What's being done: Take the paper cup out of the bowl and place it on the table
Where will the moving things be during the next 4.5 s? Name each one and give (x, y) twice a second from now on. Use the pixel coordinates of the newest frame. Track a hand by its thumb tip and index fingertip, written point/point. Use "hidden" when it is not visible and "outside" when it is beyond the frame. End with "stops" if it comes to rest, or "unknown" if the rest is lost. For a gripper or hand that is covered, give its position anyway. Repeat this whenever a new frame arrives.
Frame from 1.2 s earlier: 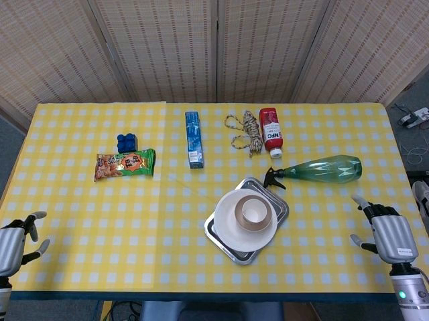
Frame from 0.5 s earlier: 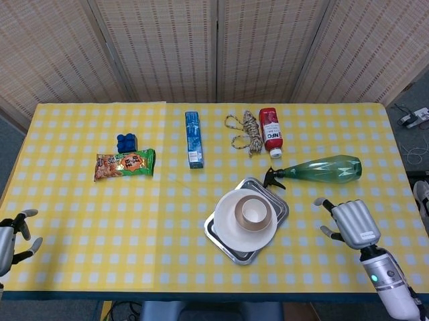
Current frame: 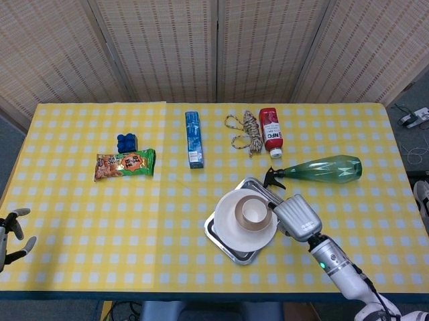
white paper cup: (254, 211) (254, 211) (252, 210) (250, 209) (265, 218) (285, 235) (295, 245) (290, 236) stops
left robot hand: (35, 237)/(30, 211) (31, 237)/(24, 210) (29, 237)/(23, 210) (29, 238)/(23, 211) (33, 239)/(27, 212) (36, 240)/(30, 213) (36, 240)/(30, 213) (37, 241)/(31, 214) (40, 243)/(35, 215) (45, 245)/(42, 218)
right robot hand: (278, 225)/(269, 205) (263, 224)/(254, 209) (258, 221)/(252, 209) (256, 220)/(252, 210) (272, 231)/(267, 219) (293, 249)/(287, 235) (305, 261)/(298, 246) (307, 258)/(296, 240) (318, 251)/(305, 224) (339, 239)/(332, 212)

